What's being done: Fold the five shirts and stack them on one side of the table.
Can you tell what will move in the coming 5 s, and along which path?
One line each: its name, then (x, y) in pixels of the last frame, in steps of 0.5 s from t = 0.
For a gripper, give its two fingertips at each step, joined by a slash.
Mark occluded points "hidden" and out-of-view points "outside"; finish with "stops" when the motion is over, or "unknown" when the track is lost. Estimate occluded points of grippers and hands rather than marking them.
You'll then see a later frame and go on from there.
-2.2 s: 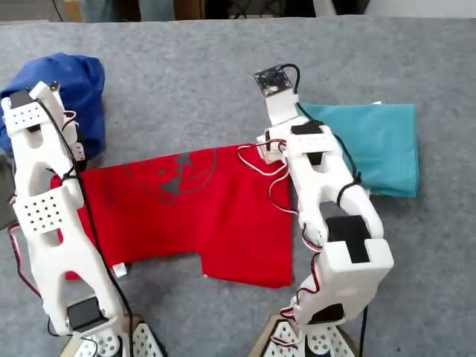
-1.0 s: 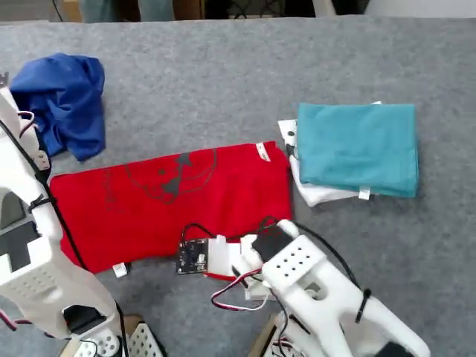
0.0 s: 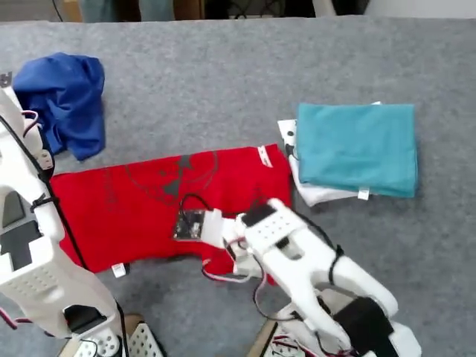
red shirt: (176, 211) (170, 208) (168, 207) (167, 206) (166, 206) (166, 206) (166, 206) (166, 206) (166, 206) (167, 206) (156, 208)
left gripper: (52, 178)/(46, 181) (52, 178)/(46, 181) (54, 184)/(48, 187) (57, 193)/(51, 198) (60, 203)/(54, 209) (69, 231)/(60, 236) (73, 238)/(60, 248) (70, 239)/(61, 249) (79, 224)/(61, 245) (96, 228)/(69, 242) (73, 232)/(67, 237)
right gripper: (251, 266)/(255, 260) (243, 231)/(247, 226) (242, 213)/(247, 207) (245, 207)/(253, 198) (248, 201)/(259, 189) (264, 221)/(275, 207) (267, 226)/(278, 211) (265, 226)/(276, 211) (263, 225)/(275, 210) stops

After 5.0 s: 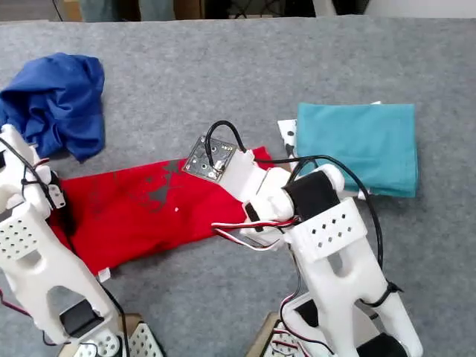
red shirt: (156, 208) (146, 208) (136, 208) (155, 206) (165, 207) (170, 207) stops
left gripper: (73, 232)/(67, 237) (79, 215)/(72, 220) (85, 198)/(78, 203) (139, 184)/(131, 186) (186, 192)/(178, 192) (210, 196)/(202, 196) (208, 169)/(183, 170) (173, 155)/(142, 161) (122, 164)/(100, 176) (80, 171)/(65, 187) (80, 171)/(65, 187)
right gripper: (263, 222)/(275, 208) (286, 192)/(299, 179) (308, 162)/(323, 150) (351, 147)/(366, 139) (376, 147)/(390, 141) (383, 146)/(398, 140) (347, 150)/(361, 142) (285, 161)/(298, 153) (223, 175)/(233, 169) (181, 185)/(187, 181) (220, 204)/(228, 199)

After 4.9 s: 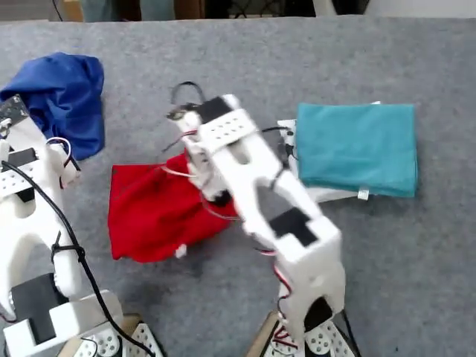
red shirt: (170, 208) (173, 208) (173, 210) (174, 210) (175, 210) (177, 210) (175, 210) (174, 212) (173, 214) (176, 213) (178, 212)
right gripper: (219, 205)/(225, 201) (227, 197)/(238, 190) (208, 199)/(218, 193) (199, 203)/(208, 198) (206, 209)/(214, 204) (212, 215)/(220, 210) (210, 216)/(219, 211) (208, 223)/(217, 218) (206, 231)/(215, 226) (210, 222)/(219, 217) (213, 215)/(222, 211)

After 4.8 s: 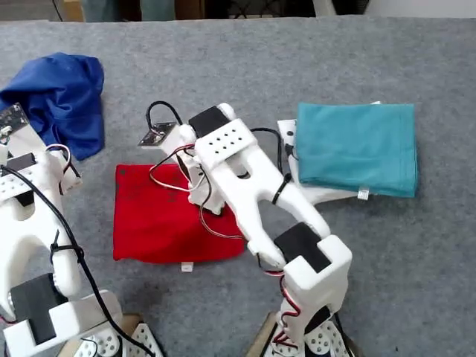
left gripper: (80, 178)/(65, 193) (80, 178)/(65, 193) (84, 184)/(67, 202) (83, 182)/(66, 200) (88, 181)/(71, 198) (111, 174)/(93, 188) (134, 168)/(115, 177) (147, 162)/(128, 170) (145, 157)/(126, 165) (138, 156)/(121, 163) (127, 165)/(110, 173)
right gripper: (213, 214)/(222, 210) (213, 217)/(222, 213) (209, 234)/(217, 230) (216, 241)/(225, 235) (229, 252)/(238, 246) (234, 220)/(244, 215) (239, 189)/(249, 184) (232, 164)/(243, 159) (222, 161)/(233, 156) (226, 177)/(235, 173) (215, 201)/(227, 195)

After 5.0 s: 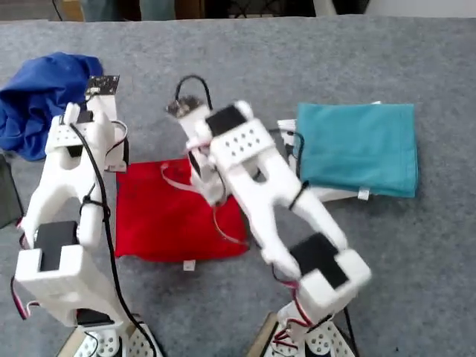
red shirt: (181, 210) (181, 211) (181, 212) (181, 213) (180, 212) (179, 212) (179, 212) (179, 211) (187, 203) (226, 173) (286, 132)
left gripper: (127, 165)/(110, 173) (130, 173)/(114, 182) (136, 197)/(120, 205) (147, 235)/(132, 239) (144, 224)/(129, 229) (132, 180)/(111, 189) (140, 181)/(109, 189) (142, 183)/(117, 186) (143, 180)/(125, 182) (130, 164)/(112, 166) (107, 139)/(88, 141)
right gripper: (215, 201)/(227, 195) (229, 236)/(240, 229) (232, 240)/(243, 233) (231, 243)/(242, 235) (229, 234)/(242, 226) (231, 234)/(249, 225) (187, 242)/(212, 239) (188, 241)/(208, 239) (205, 226)/(216, 224) (239, 193)/(248, 191) (286, 152)/(295, 151)

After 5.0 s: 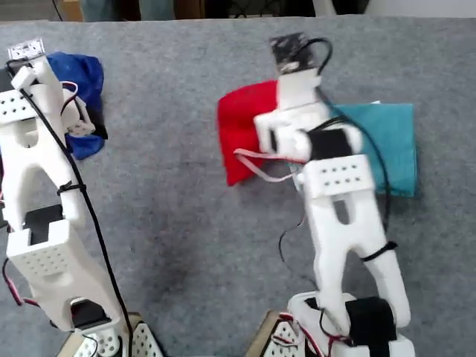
red shirt: (286, 132) (342, 134) (358, 140) stops
dark olive shirt: (7, 192) (7, 192) (7, 192) (7, 192) (7, 192) (7, 192) (7, 192) (4, 193) (30, 199) (99, 204) (141, 208)
left gripper: (107, 139)/(88, 141) (106, 142)/(87, 144) (106, 142)/(87, 144) (100, 145)/(78, 147) (94, 147)/(69, 150) (56, 167)/(38, 173) (4, 200)/(0, 208) (4, 204)/(0, 209) (40, 195)/(35, 202) (127, 196)/(121, 205) (160, 202)/(150, 211)
right gripper: (286, 152)/(295, 151) (363, 149)/(372, 150) (383, 158)/(392, 160) (382, 151)/(392, 153) (381, 143)/(392, 146) (376, 133)/(389, 136) (359, 119)/(376, 121) (341, 109)/(359, 111) (323, 113)/(341, 113) (294, 123)/(312, 122) (253, 152)/(271, 148)

